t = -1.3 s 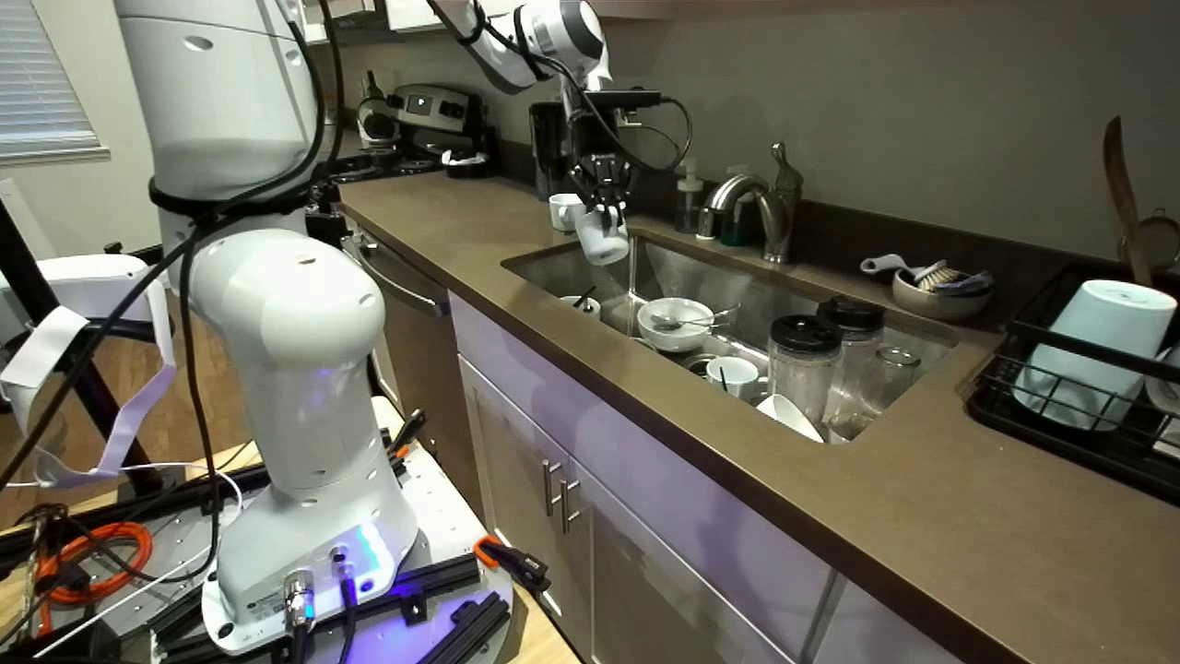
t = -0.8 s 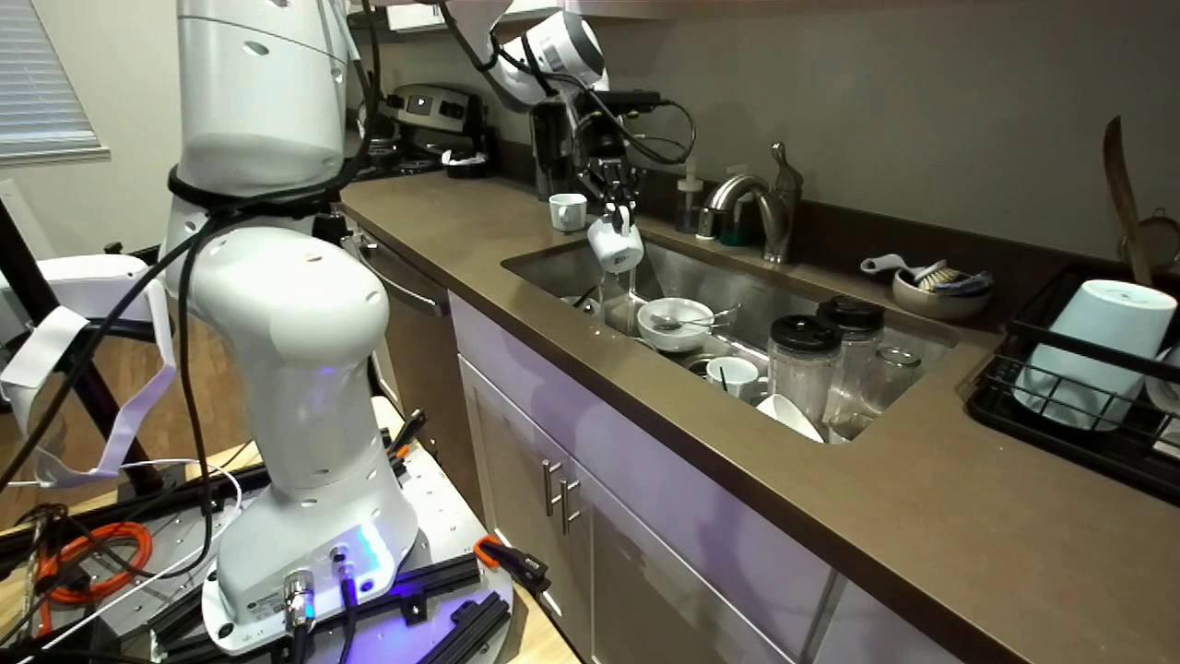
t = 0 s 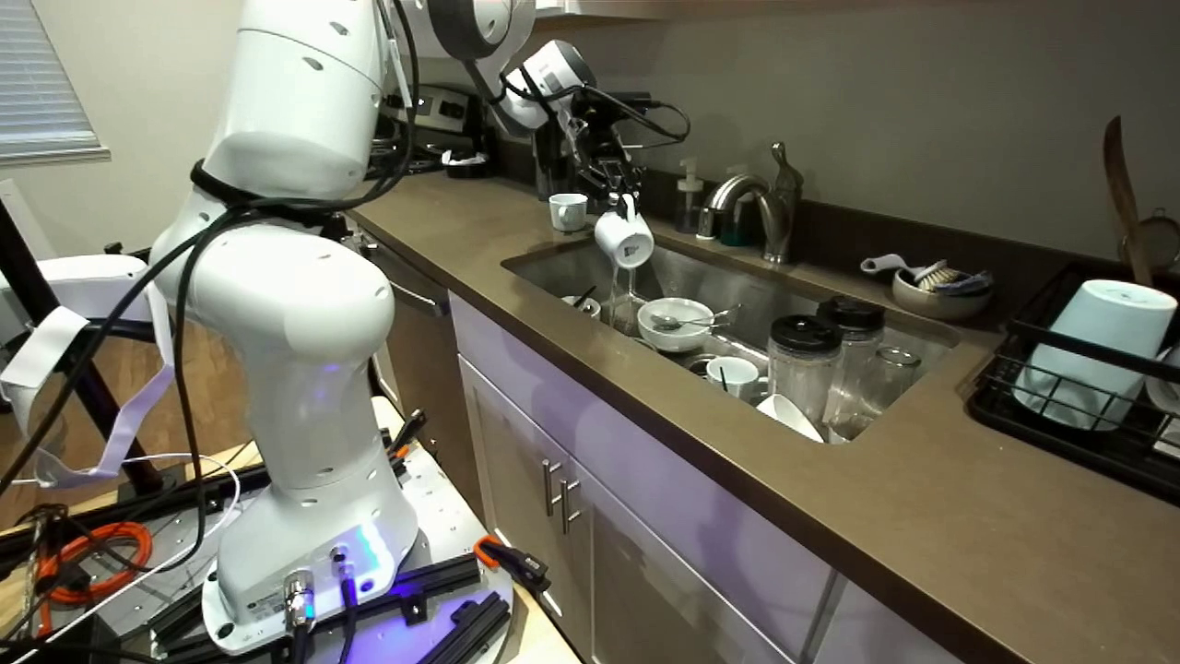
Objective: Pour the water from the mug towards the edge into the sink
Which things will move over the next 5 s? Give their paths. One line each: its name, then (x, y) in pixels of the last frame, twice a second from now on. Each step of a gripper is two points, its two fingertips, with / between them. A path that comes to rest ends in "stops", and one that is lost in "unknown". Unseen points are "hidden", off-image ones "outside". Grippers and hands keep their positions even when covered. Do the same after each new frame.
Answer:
white mug: (623, 236) (629, 230) (632, 223) (629, 223) (626, 223) (622, 223) (610, 227) (600, 221) (586, 219) (571, 218) (557, 212)
gripper: (637, 209)/(628, 210) (640, 200)/(631, 201) (641, 191)/(632, 193) (640, 191)/(632, 192) (639, 191)/(631, 193) (632, 195)/(624, 197) (623, 204)/(615, 206) (616, 203)/(609, 204) (602, 205)/(595, 206) (588, 209)/(582, 211) (576, 205)/(570, 206)

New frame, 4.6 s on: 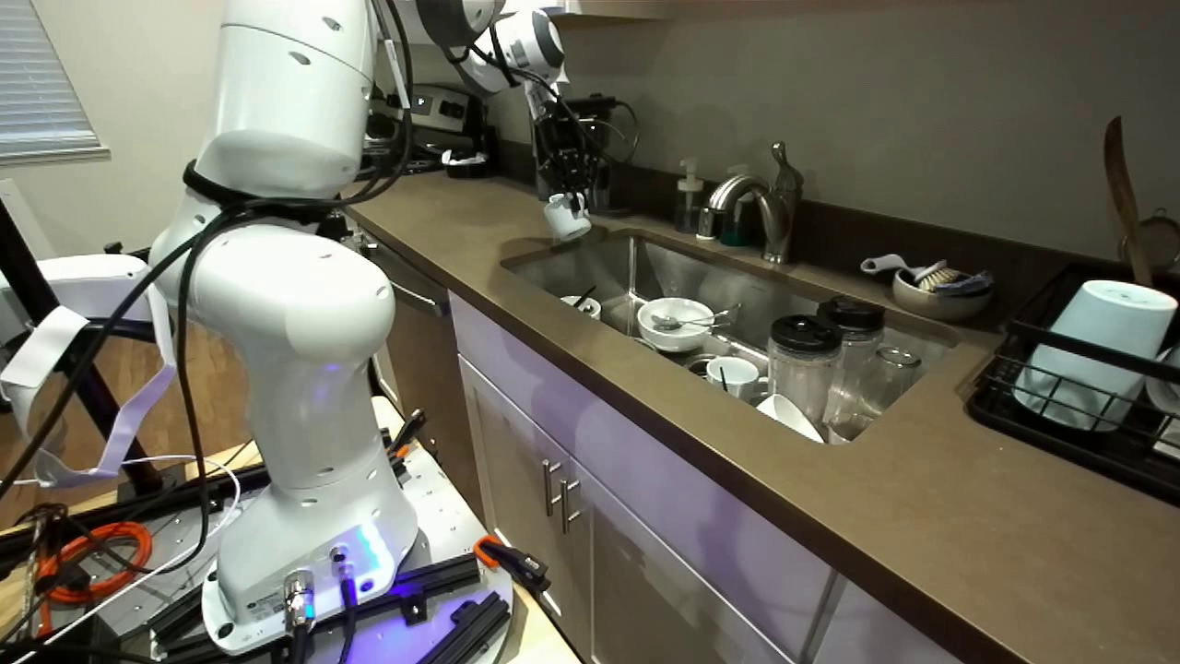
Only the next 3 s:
white mug: (568, 218) (554, 211) (535, 214) (516, 217) (500, 219) stops
gripper: (586, 209)/(579, 210) (574, 205)/(568, 206) (560, 214)/(555, 216) (538, 218)/(533, 219) (521, 221)/(516, 222) (515, 224)/(500, 227) (519, 223)/(498, 227)

